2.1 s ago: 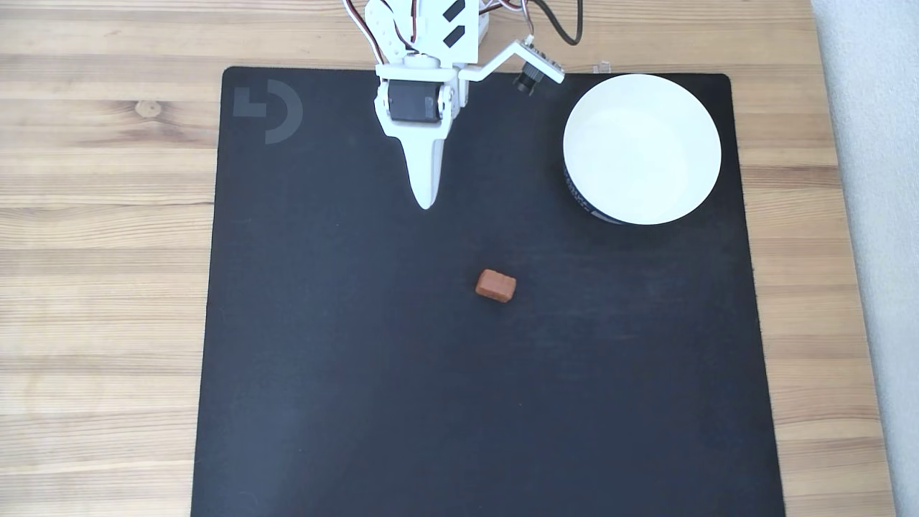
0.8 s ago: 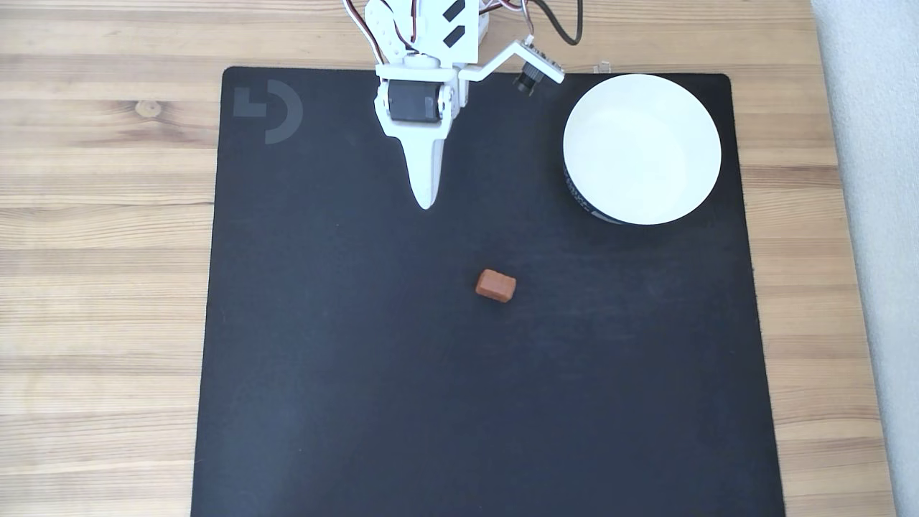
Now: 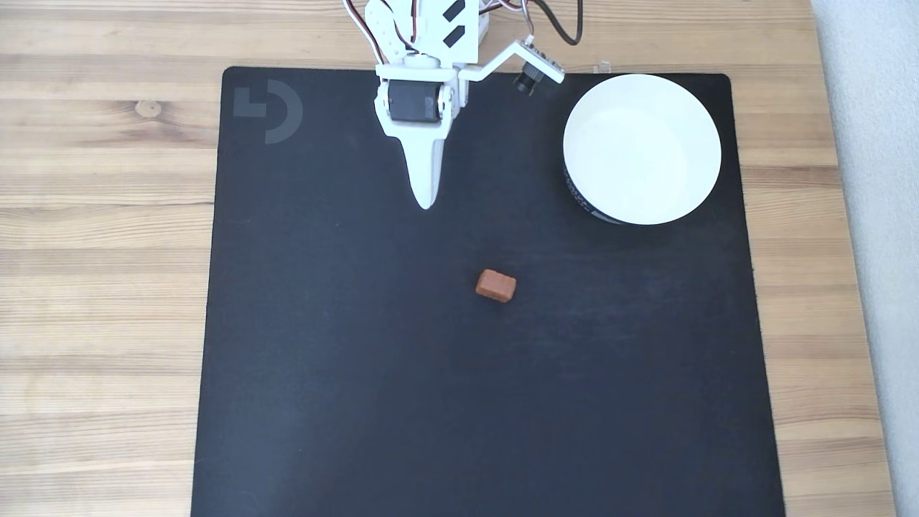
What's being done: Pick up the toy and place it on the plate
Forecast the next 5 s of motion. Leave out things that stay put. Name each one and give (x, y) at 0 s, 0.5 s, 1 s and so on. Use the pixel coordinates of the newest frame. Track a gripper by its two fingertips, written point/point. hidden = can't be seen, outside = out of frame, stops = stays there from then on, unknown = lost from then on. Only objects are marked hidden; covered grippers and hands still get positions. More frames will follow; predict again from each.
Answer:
gripper: (428, 209)/(428, 209) (428, 209)/(428, 209) (428, 208)/(428, 208) (428, 208)/(428, 208) (445, 215)/(445, 215) (517, 266)/(517, 266) (530, 297)/(530, 297) (512, 273)/(512, 273) (504, 262)/(502, 277) (504, 260)/(499, 301) (506, 260)/(493, 300)

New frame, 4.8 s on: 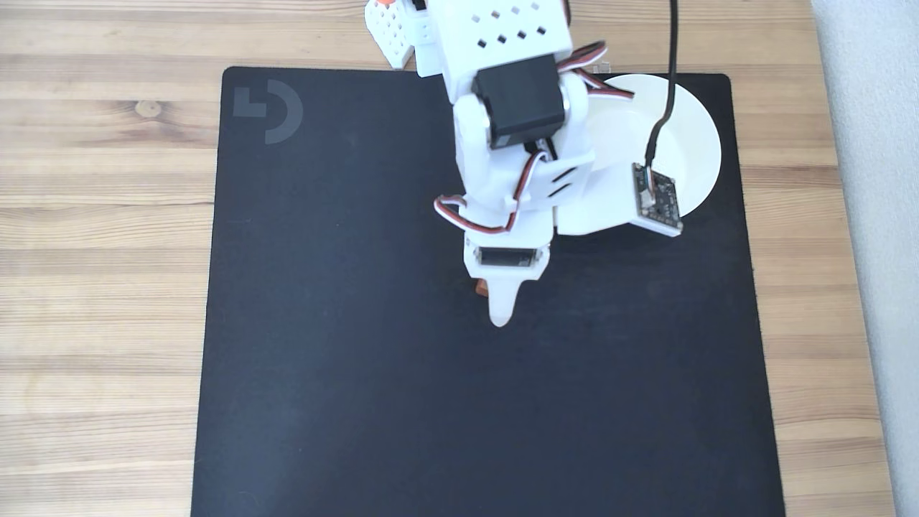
small brown toy block: (495, 286) (495, 286) (495, 286) (495, 286) hidden hidden hidden (675, 247) (666, 189) (641, 146) (618, 158)
gripper: (504, 260)/(499, 301) (507, 260)/(489, 299) (504, 259)/(487, 297) (500, 264)/(483, 301) (494, 263)/(478, 298) (500, 278)/(497, 283) (511, 278)/(509, 283) (622, 288)/(621, 295) (700, 201)/(702, 205) (648, 152)/(649, 155) (633, 151)/(634, 155)

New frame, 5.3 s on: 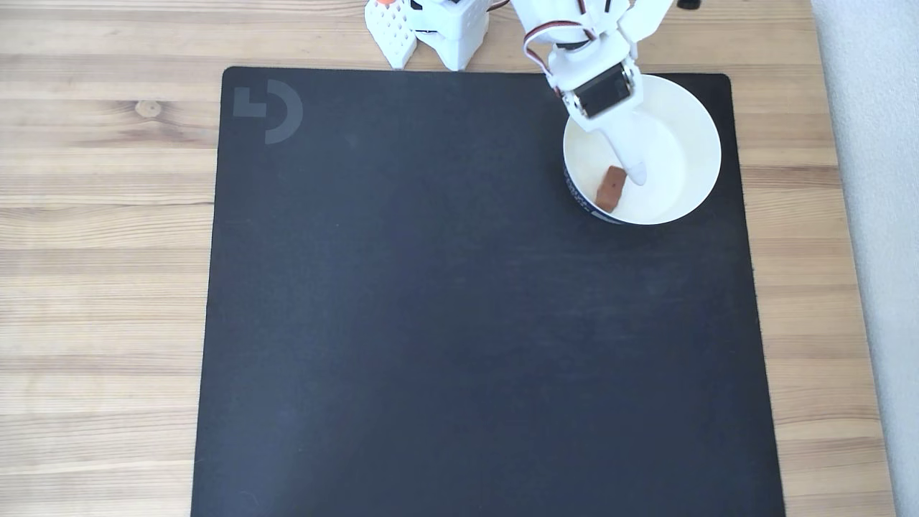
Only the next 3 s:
gripper: (634, 153)/(640, 172) (644, 185)/(644, 187) (446, 227)/(446, 227) (428, 219)/(428, 219) (429, 208)/(429, 208) stops

